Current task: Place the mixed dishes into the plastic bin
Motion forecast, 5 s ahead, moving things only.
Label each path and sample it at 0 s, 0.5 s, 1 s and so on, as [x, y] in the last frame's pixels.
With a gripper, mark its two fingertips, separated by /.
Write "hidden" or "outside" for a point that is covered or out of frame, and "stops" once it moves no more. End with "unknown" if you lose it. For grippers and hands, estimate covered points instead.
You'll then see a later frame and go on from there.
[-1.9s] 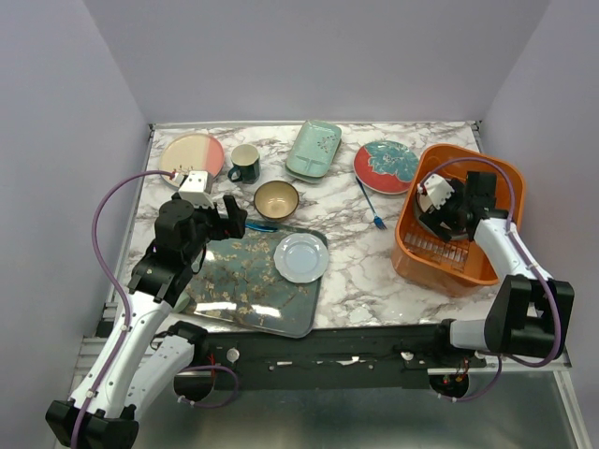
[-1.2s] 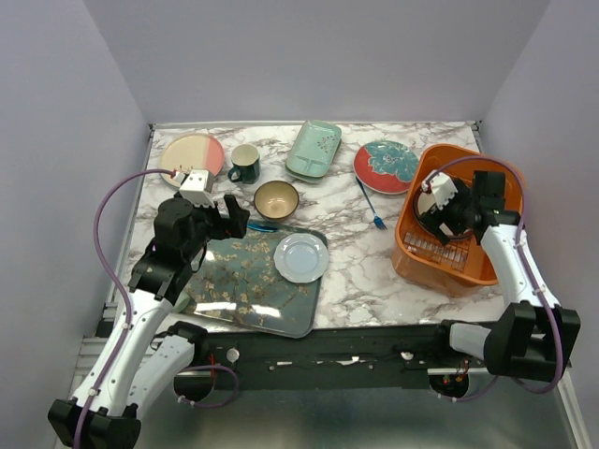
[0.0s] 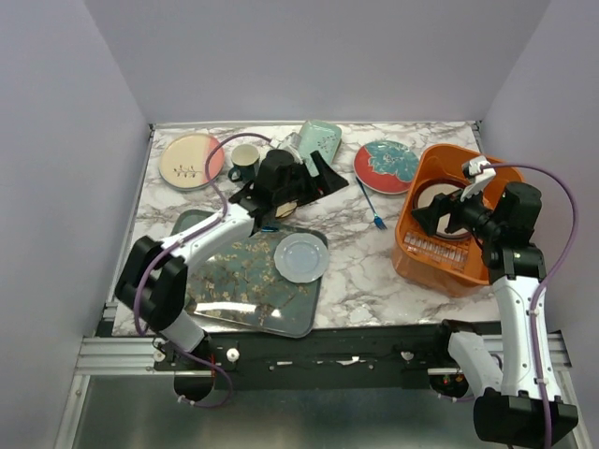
red and teal floral plate: [387, 166] [387, 166] [387, 166] [387, 166] [387, 166] [387, 166] [387, 166] [384, 168] [381, 170] [376, 172] [366, 171]
robot's left gripper: [324, 191]/[346, 181] [349, 175]/[371, 165] [352, 174]/[375, 165] [353, 178]/[376, 169] [354, 177]/[377, 167] [352, 179]/[366, 172] [354, 175]/[359, 172] [359, 170]/[360, 170] [356, 170]/[356, 170] [348, 173]/[348, 172] [340, 166]/[340, 166]

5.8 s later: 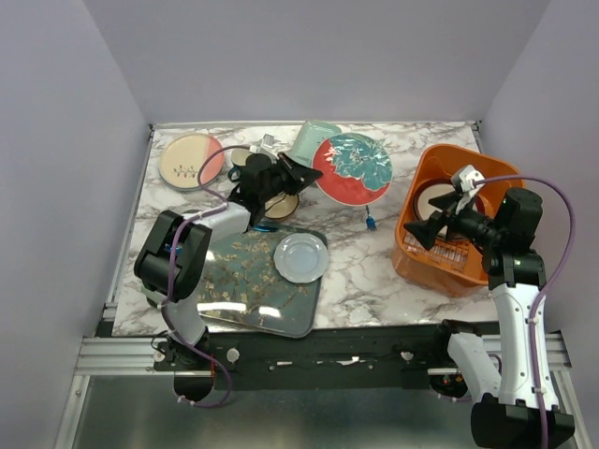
red and teal floral plate: [352, 169] [345, 183] [338, 197] [341, 207] [340, 211] [342, 214] [368, 204] [418, 188] [444, 183] [464, 179] [457, 190]
robot's left gripper: [320, 171]/[321, 171] [309, 178]/[310, 177] [303, 197]/[303, 197] [306, 209]/[306, 209] [305, 217]/[305, 217] [303, 218]/[304, 218] [279, 202]/[287, 189] [228, 186]/[254, 184] [211, 213]/[243, 214] stops
robot's right gripper: [405, 223]/[428, 201] [399, 241]/[414, 212] [398, 246]/[411, 211] [371, 250]/[375, 211] [356, 248]/[352, 216] [355, 231]/[355, 230] [380, 223]/[380, 221] [426, 213]/[427, 212] [449, 208]/[450, 207] [468, 207]/[469, 206] [459, 217]/[460, 216]

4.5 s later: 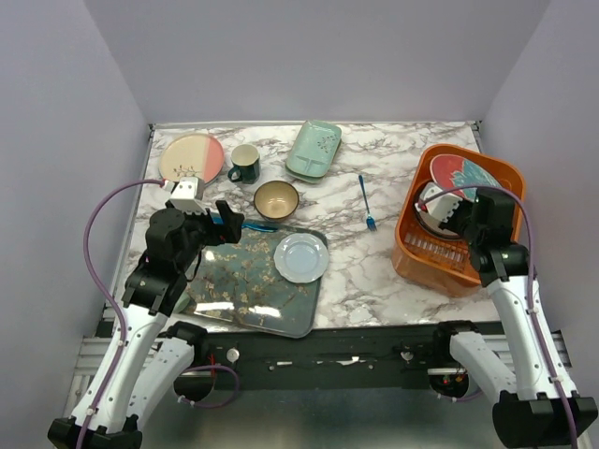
red and teal floral plate: [465, 179] [456, 191] [446, 200] [445, 199] [445, 198] [445, 197] [446, 196] [446, 201] [446, 209] stops
robot's left gripper: [210, 213]/[242, 214] [210, 212]/[242, 214] [210, 212]/[242, 214] [210, 213]/[242, 215] [210, 213]/[242, 215] [211, 213]/[242, 215] [211, 213]/[242, 215] [211, 213]/[242, 215] [211, 213]/[242, 215] [212, 213]/[243, 216] [224, 212]/[253, 216]
robot's right gripper: [469, 207]/[470, 206] [458, 218]/[458, 217] [452, 222]/[453, 220] [450, 223]/[453, 217] [445, 232]/[452, 218] [445, 232]/[456, 211] [446, 230]/[462, 203] [443, 233]/[458, 206] [438, 240]/[453, 213] [435, 247]/[450, 222] [425, 229]/[448, 210]

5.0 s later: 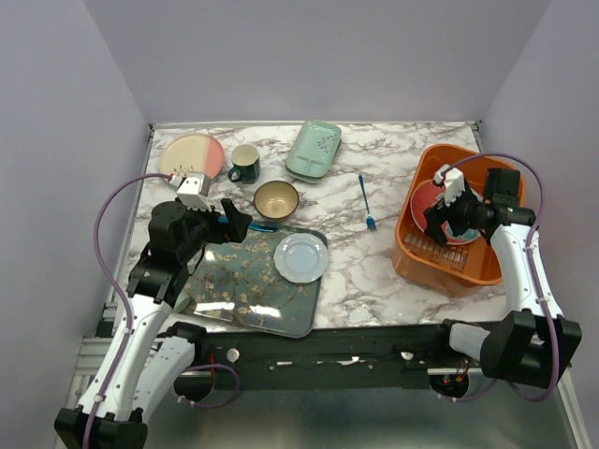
robot's left gripper: [221, 212]/[251, 215] [246, 213]/[272, 214] [277, 187]/[305, 192] [304, 155]/[332, 160] [321, 140]/[345, 145] [299, 148]/[313, 148] [295, 149]/[306, 149] [257, 107]/[281, 104] [189, 138]/[218, 132] [201, 159]/[216, 159] [208, 163]/[223, 163]
robot's right gripper: [425, 231]/[448, 211] [425, 214]/[452, 201] [411, 206]/[431, 195] [410, 210]/[430, 197] stops

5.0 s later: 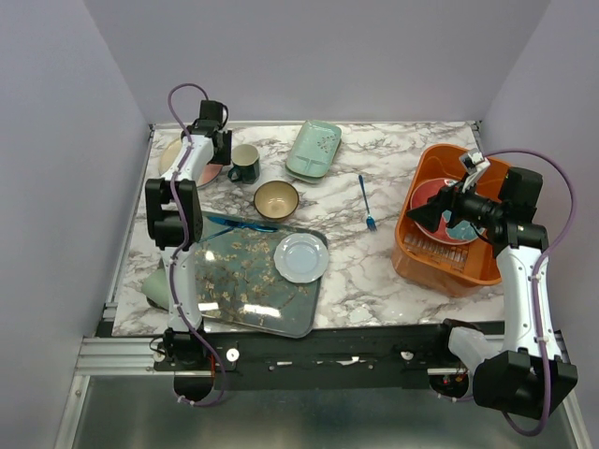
cream and pink plate: [192, 161] [192, 161] [191, 160] [190, 161] [185, 166] [182, 177] [179, 185] stops
white watermelon-pattern plate: hidden hidden hidden hidden [184, 169] [178, 178] [175, 185] [175, 185] stops
robot's left gripper: [208, 163]/[223, 164] [211, 165]/[222, 167] [216, 169]/[221, 170] [219, 168]/[219, 168] [214, 163]/[214, 163] [212, 175]/[212, 175] [214, 186]/[214, 186] [214, 186]/[214, 186] [205, 193]/[215, 194] [198, 191]/[209, 193] [204, 190]/[206, 191]

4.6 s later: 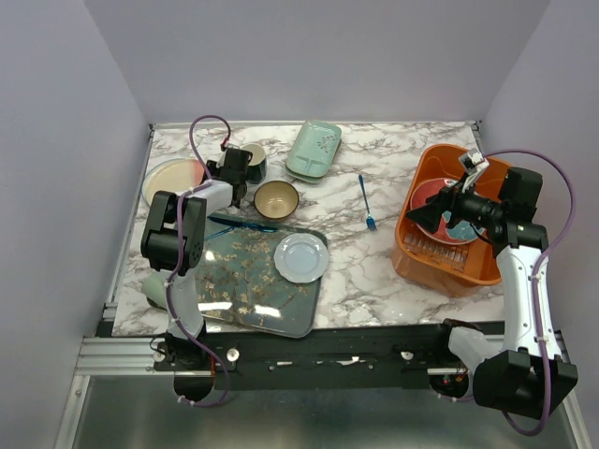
cream and pink plate: [177, 184] [175, 181] [174, 178] [172, 173] [198, 161] [264, 167] [314, 185] [354, 199] [359, 199] [370, 196] [392, 185]
robot's left gripper: [198, 189]/[209, 192] [204, 189]/[206, 190] [197, 172]/[200, 172] [195, 162]/[197, 163] [225, 154]/[227, 155] [288, 170]/[290, 172] [339, 202]/[341, 205] [373, 219]/[375, 222] [380, 223]/[381, 226] [384, 214]/[391, 234] [361, 196]/[384, 230]
robot's right gripper: [407, 212]/[425, 200] [407, 213]/[425, 200] [407, 213]/[425, 200] [407, 213]/[425, 201] [407, 213]/[425, 201] [405, 213]/[420, 202] [402, 193]/[410, 191] [376, 191]/[387, 200] [377, 201]/[382, 206] [389, 197]/[390, 200] [420, 186]/[421, 189]

